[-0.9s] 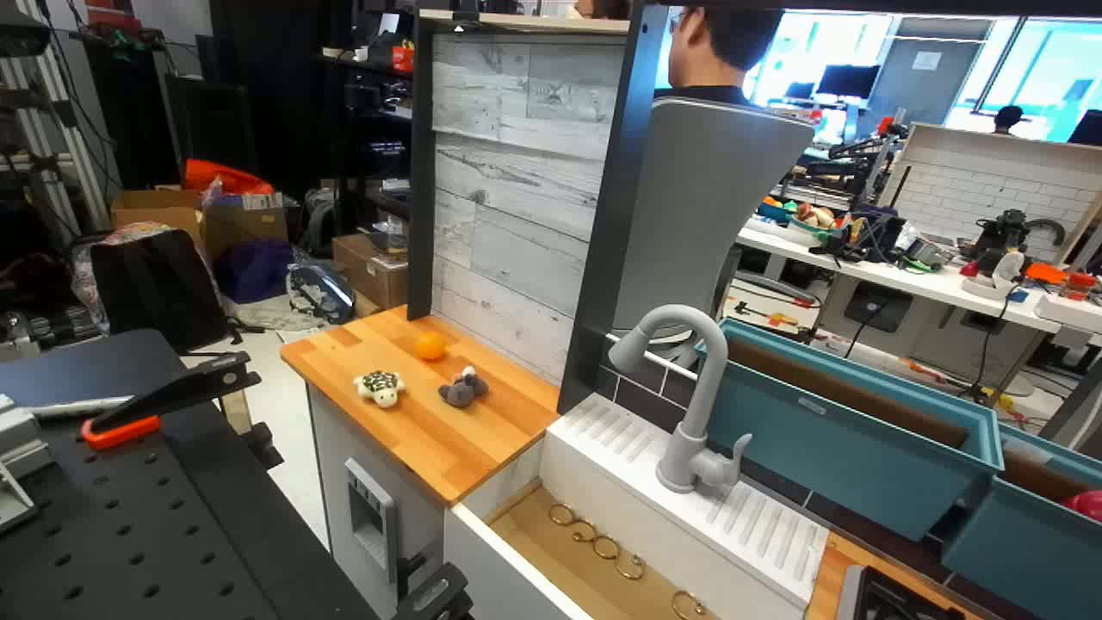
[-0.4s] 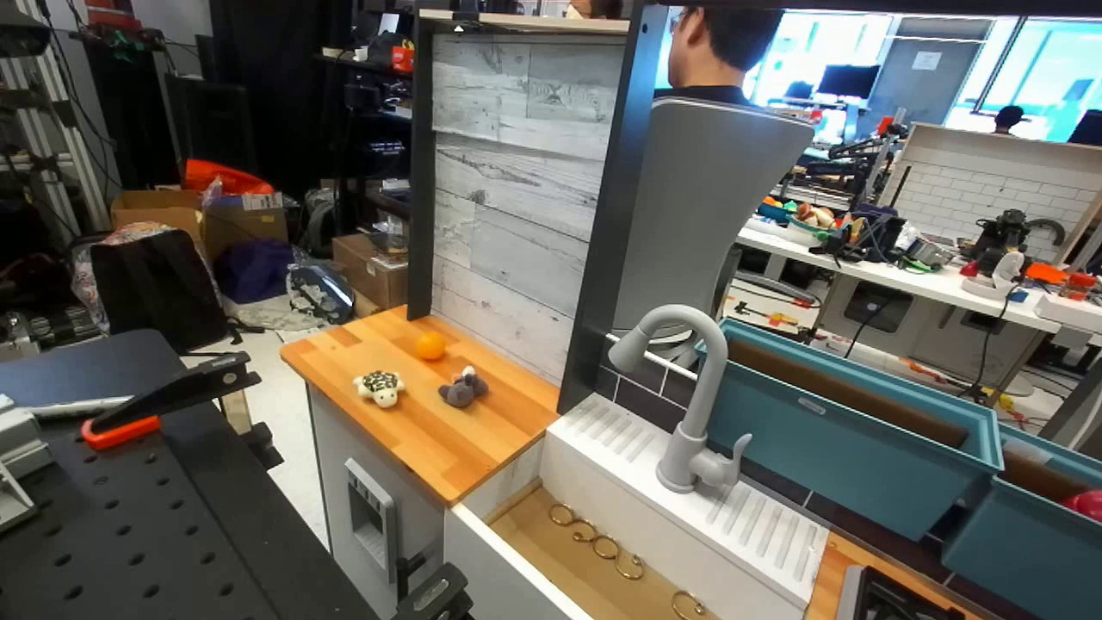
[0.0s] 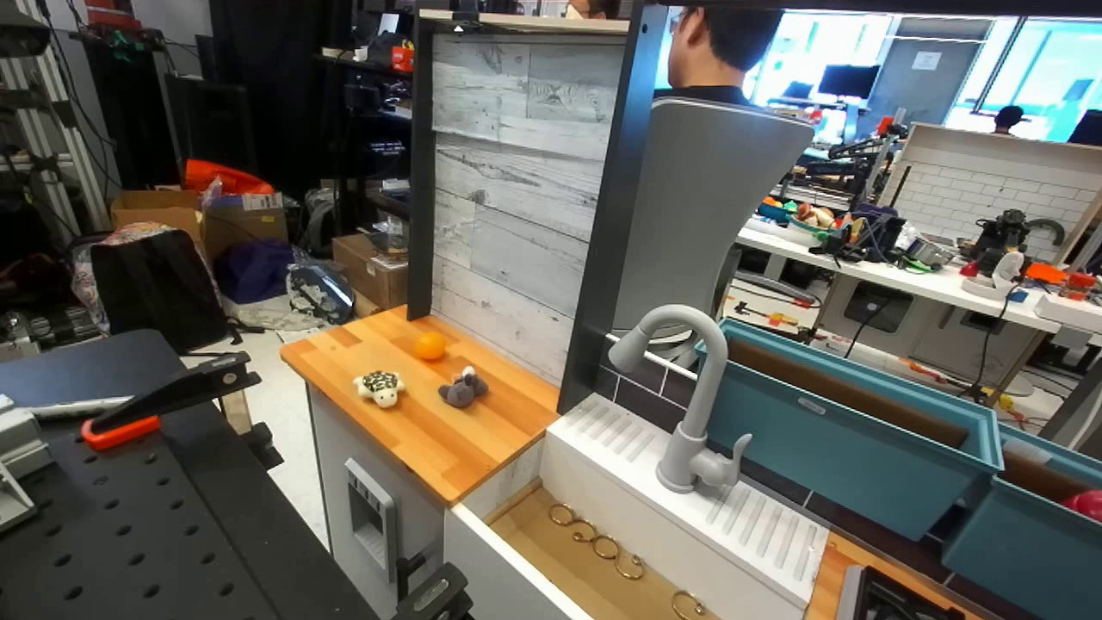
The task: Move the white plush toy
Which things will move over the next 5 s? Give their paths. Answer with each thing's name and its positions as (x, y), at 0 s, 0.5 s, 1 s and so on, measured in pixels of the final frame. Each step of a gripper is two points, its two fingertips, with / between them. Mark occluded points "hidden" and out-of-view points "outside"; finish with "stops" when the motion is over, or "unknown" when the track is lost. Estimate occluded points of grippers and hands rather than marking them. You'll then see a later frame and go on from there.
white plush turtle: (379, 387) (379, 387) (379, 387) (379, 387) (379, 387) (379, 387) (379, 386) (380, 377) (388, 361) (404, 370) (432, 393)
gripper: outside (301, 115)/(297, 122) (400, 251)/(380, 241) (406, 320)/(378, 301) (396, 365)/(363, 344) (389, 397)/(355, 374) (397, 403)/(364, 380) (390, 392)/(374, 382) (397, 368)/(392, 364) (410, 387)/(406, 382) (434, 407)/(433, 401)

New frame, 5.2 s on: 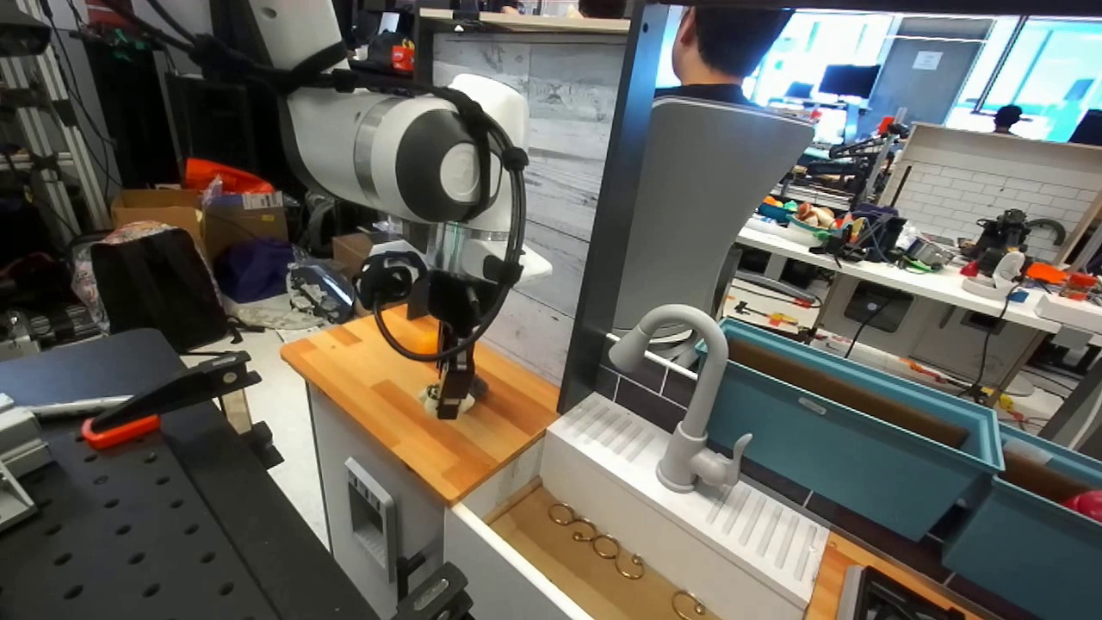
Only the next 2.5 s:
white plush turtle: (446, 401) (456, 432) (454, 449) stops
gripper: (447, 419)/(446, 412) (457, 450)/(457, 443) (454, 469)/(454, 456) (451, 464)/(451, 431) (424, 405)/(422, 374) (400, 320)/(379, 300)

